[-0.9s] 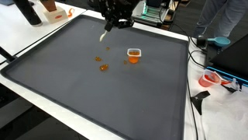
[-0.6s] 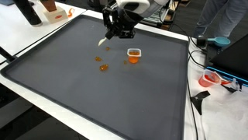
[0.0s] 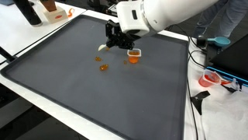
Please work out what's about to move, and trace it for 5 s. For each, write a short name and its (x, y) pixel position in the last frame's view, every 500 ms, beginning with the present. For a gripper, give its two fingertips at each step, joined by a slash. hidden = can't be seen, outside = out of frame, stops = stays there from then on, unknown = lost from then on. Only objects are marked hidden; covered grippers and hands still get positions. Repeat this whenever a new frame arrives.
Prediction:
cream plastic spoon: (103, 47) (103, 48) (100, 49) (100, 50) (99, 49) (97, 42) (98, 39) (98, 38) (98, 38) (102, 41) (106, 44)
gripper: (107, 43)/(109, 45) (106, 45)/(108, 47) (103, 46)/(105, 48) (102, 46)/(104, 48) (99, 44)/(102, 45) (93, 34)/(96, 35) (93, 28)/(96, 29) (93, 25)/(96, 26) (92, 27)/(95, 27) (90, 32)/(93, 31) (96, 37)/(99, 36)

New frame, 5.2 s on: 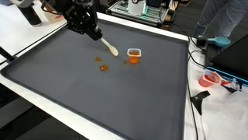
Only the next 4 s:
cream plastic spoon: (108, 45) (110, 45) (110, 47) (108, 47) (105, 45) (101, 43) (101, 39) (100, 34) (99, 31)
gripper: (98, 39)/(101, 38) (101, 40)/(102, 38) (100, 42)/(102, 41) (99, 43)/(100, 42) (95, 40)/(97, 39) (91, 37)/(93, 36) (92, 31)/(94, 31) (91, 24)/(94, 24) (90, 20)/(93, 20)

